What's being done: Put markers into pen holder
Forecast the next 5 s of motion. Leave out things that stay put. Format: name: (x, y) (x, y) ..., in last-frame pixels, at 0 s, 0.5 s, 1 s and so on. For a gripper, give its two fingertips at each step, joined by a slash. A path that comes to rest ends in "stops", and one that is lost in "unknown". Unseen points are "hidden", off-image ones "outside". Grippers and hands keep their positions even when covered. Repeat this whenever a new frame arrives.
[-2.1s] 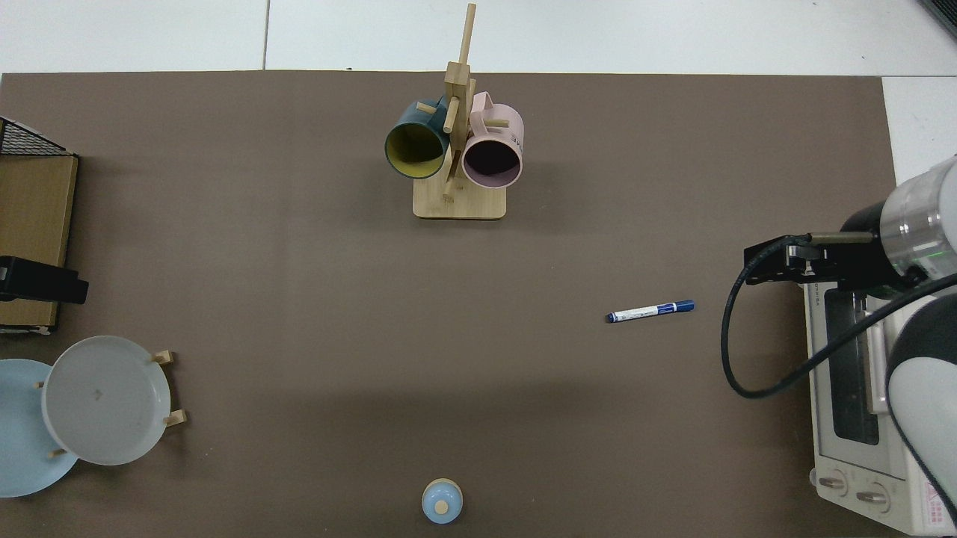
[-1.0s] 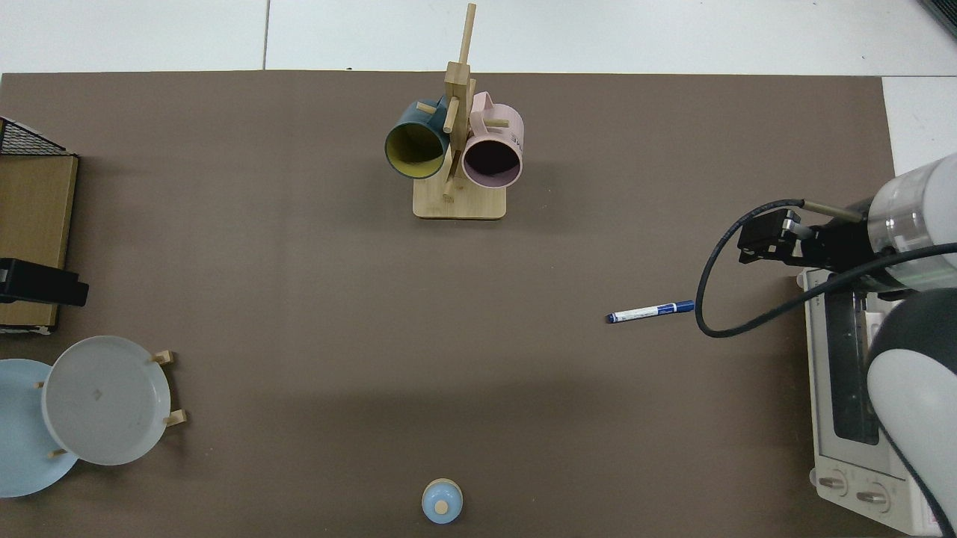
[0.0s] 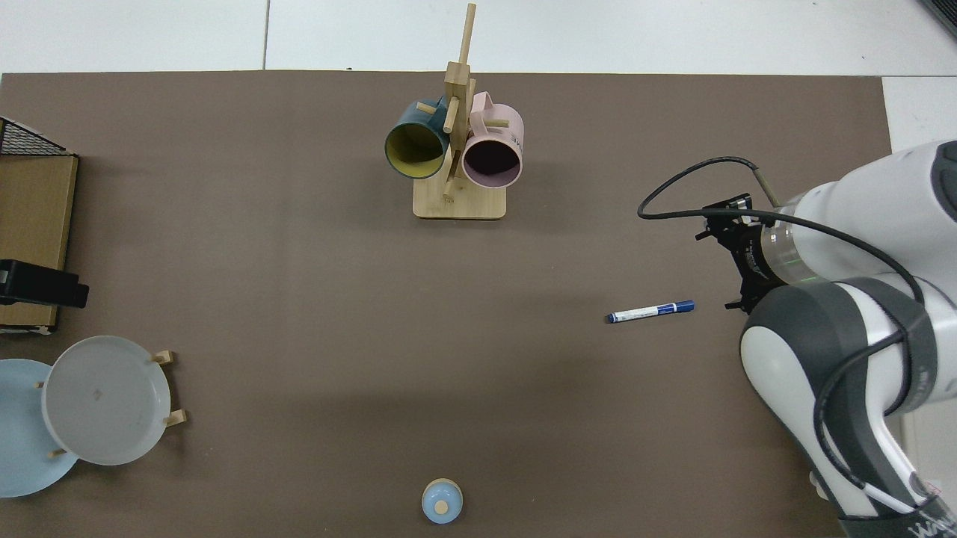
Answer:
white marker with blue cap: (650, 311) (650, 311) (650, 311) (650, 311) (650, 310) (648, 305) (647, 296) (664, 292) (689, 293) (594, 336) (514, 361)
robot's left gripper: (79, 297)/outside (80, 308)/outside (89, 310)/(1, 300) (95, 310)/(7, 300) (111, 311)/(22, 298) (120, 312)/(32, 298) (122, 312)/(33, 298) (122, 312)/(33, 298) (122, 312)/(33, 298) (155, 306)/(72, 281) (247, 304)/(188, 243)
robot's right gripper: (732, 302)/(704, 240) (699, 300)/(680, 241) (669, 308)/(657, 255) (661, 320)/(650, 270) (659, 317)/(650, 276) (665, 306)/(660, 288) (661, 300)/(659, 291) (679, 283)/(676, 274) (713, 292)/(709, 280) (620, 337)/(616, 323) (549, 357)/(544, 343)

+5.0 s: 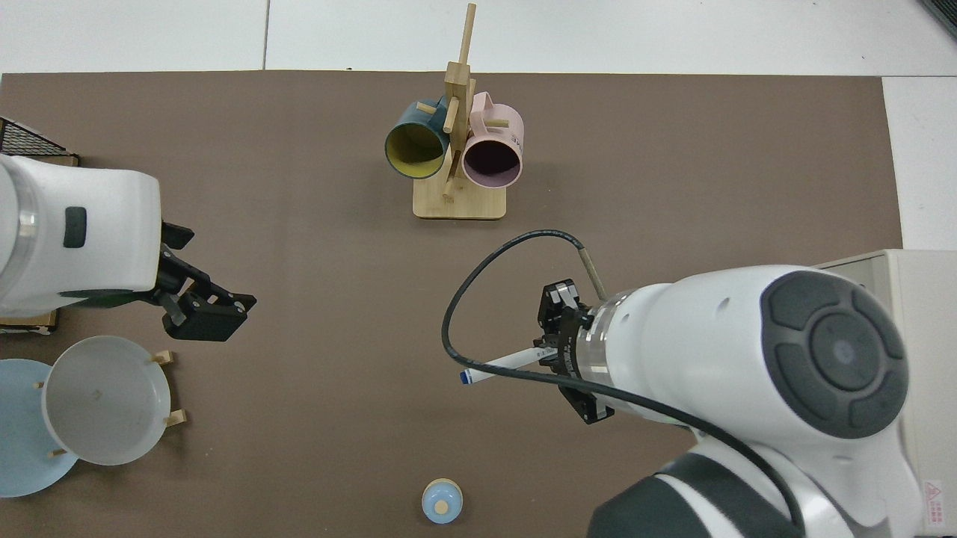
white marker with blue cap: (516, 360) (447, 373) (410, 355) (401, 339) (400, 337) (406, 331) (421, 314) (407, 303) (391, 296) (375, 294) (364, 294)
robot's left gripper: (246, 305)/(187, 245) (299, 327)/(272, 252) (355, 361)/(336, 296) (402, 369)/(384, 315) (405, 346)/(400, 331) (407, 343)/(402, 329) (399, 334)/(393, 319) (386, 325)/(380, 311) (366, 314)/(360, 299) (352, 315)/(345, 301) (338, 315)/(332, 300)
robot's right gripper: (550, 356)/(546, 343) (476, 369)/(472, 356) (449, 352)/(446, 339) (440, 338)/(438, 324) (442, 336)/(439, 322) (443, 333)/(441, 319) (548, 324)/(528, 257) (724, 314)/(654, 266) (799, 278)/(715, 264) (827, 266)/(739, 254) (840, 249)/(750, 240)

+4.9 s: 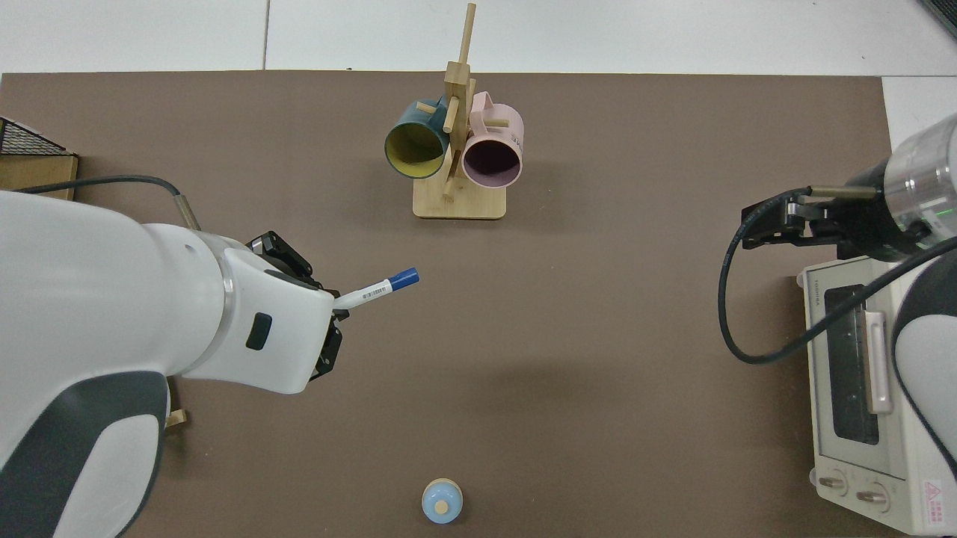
white marker with blue cap: (365, 294) (363, 294) (317, 286) (190, 257) (81, 239) hidden hidden hidden hidden hidden hidden
robot's left gripper: (341, 315)/(334, 301) (337, 315)/(331, 300) (308, 312)/(302, 298) (166, 278)/(158, 263) outside outside outside outside stops
robot's right gripper: (840, 250)/(750, 240) (843, 259)/(753, 254) (846, 270)/(756, 265) stops

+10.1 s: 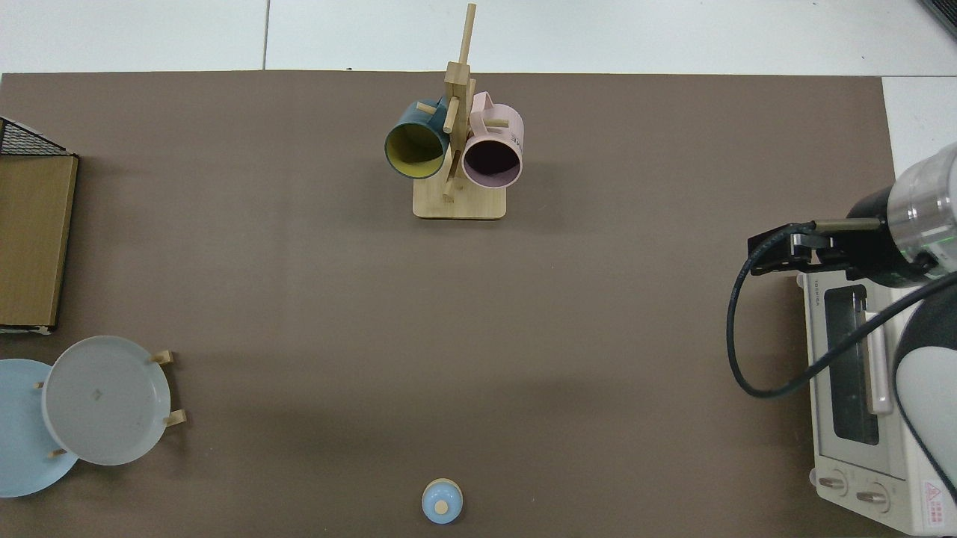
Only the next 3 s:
robot's left gripper: outside (4, 318)/outside (72, 311)/outside (76, 292)/outside (80, 281)/outside (78, 281)/outside (88, 265)/(6, 238)

